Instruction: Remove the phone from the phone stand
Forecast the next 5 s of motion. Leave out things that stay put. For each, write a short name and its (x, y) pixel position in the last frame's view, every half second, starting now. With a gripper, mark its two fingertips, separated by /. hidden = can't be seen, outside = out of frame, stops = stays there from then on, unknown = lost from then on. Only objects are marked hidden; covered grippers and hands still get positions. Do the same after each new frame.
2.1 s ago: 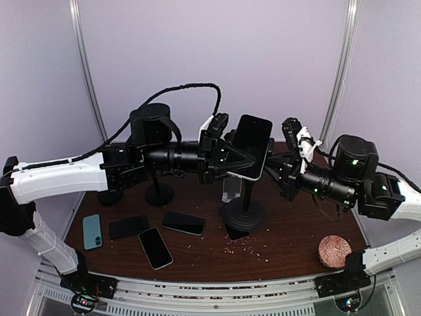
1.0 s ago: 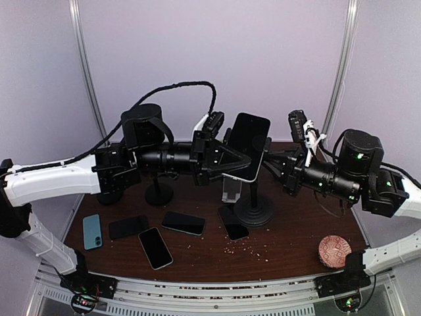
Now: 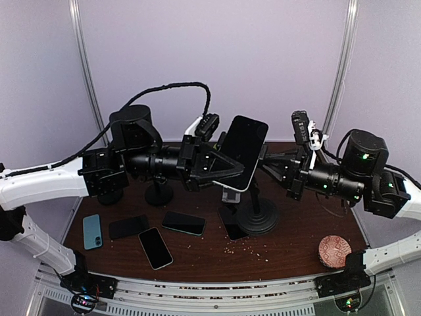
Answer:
white phone: (241, 153) (240, 157) (239, 162) (243, 156) (247, 148) (249, 141) (249, 134) (256, 135) (263, 137) (265, 147) (263, 152)
black round-base phone stand: (254, 194) (254, 197) (255, 200) (250, 198) (245, 196) (249, 192) (252, 189) (261, 188) (270, 188) (282, 198) (289, 204)
robot's left gripper: (241, 171)/(241, 170) (241, 172)/(241, 170) (238, 179)/(238, 178) (240, 171)/(240, 170) (248, 165)/(248, 164) (252, 154)/(252, 152) (252, 148)/(252, 146) (255, 156)/(255, 154) (267, 152)/(267, 150) (271, 166)/(271, 164) (263, 168)/(263, 166)
robot's right gripper: (259, 159)/(259, 158) (258, 158)/(259, 157) (259, 166)/(259, 165) (260, 165)/(266, 152) (245, 175)/(252, 152) (231, 152)/(243, 130) (235, 141)/(240, 131) (241, 148)/(247, 138) (259, 143)/(266, 136) (270, 160)/(272, 151) (263, 162)/(265, 154)

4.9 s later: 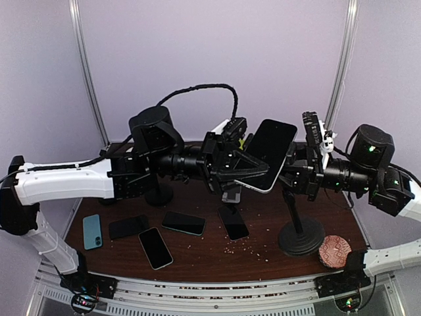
white phone: (266, 155) (255, 141) (250, 146) (246, 153) (257, 146) (269, 137) (276, 140) (280, 147) (283, 148) (285, 146) (292, 147)
black round-base phone stand: (291, 207) (282, 196) (282, 200) (284, 205) (289, 202) (295, 199) (297, 203) (297, 207) (296, 206) (296, 204) (304, 205)
robot's left gripper: (265, 171)/(265, 169) (255, 154)/(255, 152) (242, 172)/(242, 170) (243, 170)/(243, 168) (226, 169)/(229, 160) (204, 162)/(214, 151) (185, 156)/(206, 171) (215, 146)/(236, 182) (239, 141)/(256, 180) (244, 147)/(258, 185) (256, 114)/(274, 144)
robot's right gripper: (266, 165)/(268, 156) (253, 148)/(257, 141) (250, 166)/(249, 159) (250, 163)/(250, 156) (276, 142)/(278, 137) (277, 139)/(280, 135) (278, 158)/(281, 155) (281, 157)/(285, 156) (285, 157)/(290, 157) (286, 152)/(290, 154) (294, 151)/(299, 153)

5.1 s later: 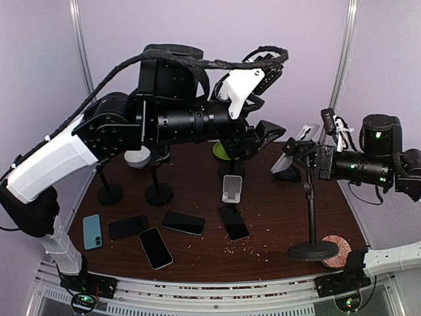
white phone: (295, 148) (282, 152) (273, 159) (278, 157) (279, 155) (271, 158) (271, 159) (274, 151) (277, 149) (278, 146) (275, 149)
black round-base phone stand: (310, 206) (299, 217) (291, 219) (293, 218) (289, 211) (270, 197) (268, 203) (272, 194) (273, 194) (271, 195) (270, 198)
robot's left gripper: (263, 105)/(283, 132) (278, 138)/(293, 158) (279, 141)/(289, 154) (288, 145)/(290, 147) (285, 137)/(287, 139) (274, 145)/(276, 147) (275, 144)/(277, 146) (278, 135)/(280, 138) (281, 133)/(283, 136) (283, 127)/(285, 129) (274, 134)/(278, 141)
robot's right gripper: (294, 158)/(299, 159) (280, 170)/(287, 168) (272, 176)/(279, 172) (281, 174)/(287, 171) (282, 162)/(285, 162) (294, 134)/(291, 139) (303, 131)/(298, 141) (295, 147)/(288, 167) (289, 137)/(277, 158) (285, 138)/(277, 152) (279, 145)/(273, 159)

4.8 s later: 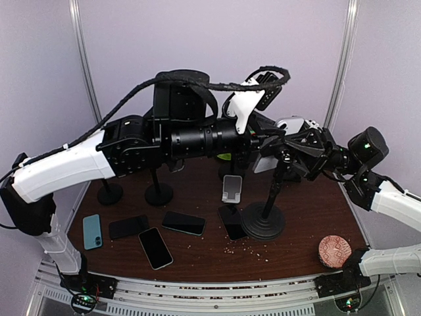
white phone: (278, 145) (274, 153) (275, 162) (275, 170) (274, 172) (260, 184) (261, 185) (262, 184) (263, 183) (264, 181) (260, 177)
black round-base phone stand: (270, 196) (272, 200) (276, 206) (281, 212) (274, 215) (267, 222) (266, 222) (266, 222) (265, 223) (267, 220) (264, 216)
robot's left gripper: (281, 129)/(283, 132) (251, 112)/(267, 133) (224, 115)/(244, 142) (197, 120)/(222, 155) (192, 141)/(210, 179) (220, 150)/(233, 188) (232, 146)/(243, 180) (247, 171)/(256, 193) (261, 182)/(265, 190) (264, 184)/(265, 186) (260, 178)/(261, 180)
robot's right gripper: (284, 140)/(276, 153) (274, 149)/(270, 162) (274, 162)/(276, 170) (278, 178)/(284, 183) (277, 180)/(285, 183) (265, 190)/(272, 192) (266, 191)/(274, 192) (266, 189)/(274, 191) (267, 188)/(274, 191) (269, 187)/(276, 190) (265, 182)/(273, 185)

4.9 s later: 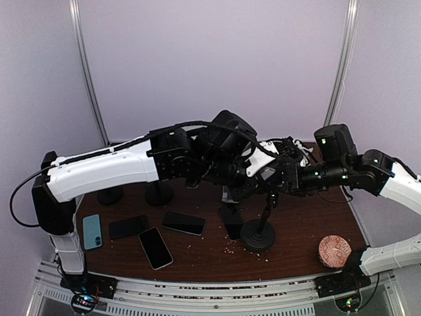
white phone: (261, 178) (253, 168) (248, 158) (242, 145) (235, 144) (228, 157) (223, 164) (221, 170) (222, 176) (217, 196) (208, 213)
black round-base phone stand: (264, 217) (262, 211) (267, 205) (275, 200) (290, 191) (287, 181) (295, 181) (305, 186) (307, 190) stops
robot's left gripper: (260, 179)/(262, 182) (248, 169)/(249, 172) (244, 162)/(246, 165) (228, 150)/(230, 154) (216, 147)/(218, 150) (210, 160)/(212, 163) (206, 167)/(208, 170) (203, 170)/(204, 173) (207, 175)/(208, 178) (206, 194)/(207, 197) (191, 211)/(192, 214)
robot's right gripper: (266, 184)/(273, 186) (264, 177)/(271, 180) (267, 170)/(275, 173) (282, 162)/(290, 166) (292, 153)/(300, 157) (294, 143)/(301, 148) (303, 139)/(309, 146) (312, 153)/(317, 160) (318, 155)/(326, 163) (320, 153)/(338, 167) (327, 151)/(347, 164)

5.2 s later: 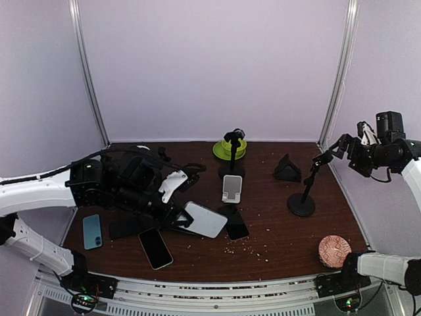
white phone: (204, 219) (214, 243) (219, 255) (219, 262) (218, 264) stops
robot's left gripper: (190, 219)/(191, 220) (205, 243)/(206, 244) (207, 253)/(209, 253) (208, 258)/(211, 258) (202, 261)/(211, 262) (197, 260)/(212, 263) (183, 246)/(205, 256) (154, 208)/(176, 220) (102, 171)/(127, 177) (84, 170)/(108, 174) (81, 176)/(104, 177)
robot's right gripper: (330, 150)/(349, 164) (336, 148)/(354, 164) (335, 147)/(352, 165) (334, 147)/(350, 165) (334, 147)/(350, 165) (333, 147)/(349, 164) (333, 143)/(352, 158) (335, 136)/(354, 150) (335, 127)/(354, 142) (334, 130)/(353, 144) (337, 121)/(357, 132)

